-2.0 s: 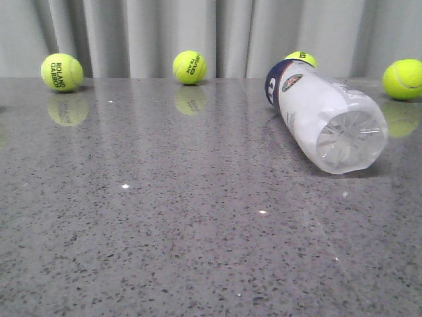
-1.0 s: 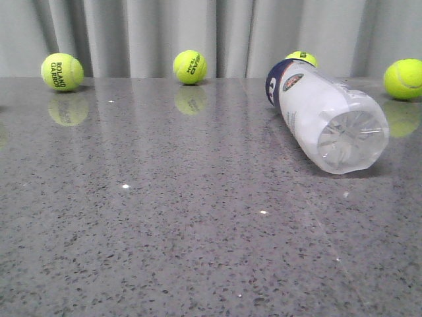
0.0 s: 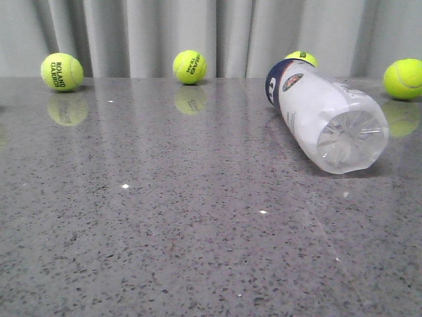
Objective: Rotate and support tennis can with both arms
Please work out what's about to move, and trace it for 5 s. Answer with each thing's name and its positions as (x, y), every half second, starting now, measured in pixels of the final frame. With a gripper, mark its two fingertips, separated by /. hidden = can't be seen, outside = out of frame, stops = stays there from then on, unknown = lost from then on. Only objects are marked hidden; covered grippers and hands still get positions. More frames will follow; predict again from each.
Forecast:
white and blue tennis ball can: (323, 114) (323, 114) (323, 114) (323, 114) (324, 114) (319, 114) (317, 110) (295, 99) (234, 86) (208, 90) (203, 107)
robot's right gripper: outside outside outside (334, 9)/(387, 20) (285, 60)/(329, 69) (273, 87)/(316, 96) (271, 89)/(311, 98) (242, 47)/(274, 49) (194, 64)/(194, 47) (182, 86)/(176, 67) (181, 107)/(174, 88)

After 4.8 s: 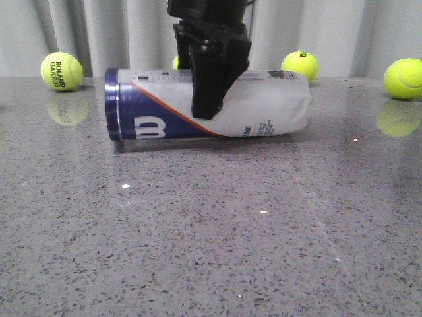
white and blue tennis ball can: (207, 104) (197, 110) (196, 111) (197, 115) stops
robot's right gripper: (182, 104)/(175, 85) (166, 108)/(161, 87) (162, 104)/(161, 83) outside outside outside outside outside outside stops

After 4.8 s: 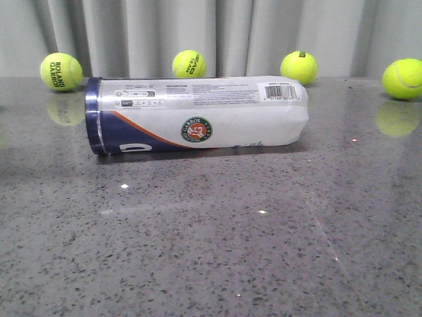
white and blue tennis ball can: (196, 114) (196, 114) (196, 114) (198, 111) (201, 102) (202, 80) (183, 15) (164, 19) (146, 30) (136, 37) (151, 41)
robot's left gripper: outside (4, 60)/(33, 19) (80, 110)/(102, 69) (124, 115)/(142, 71) (134, 91)/(139, 76) (143, 63)/(144, 58) outside outside outside outside outside

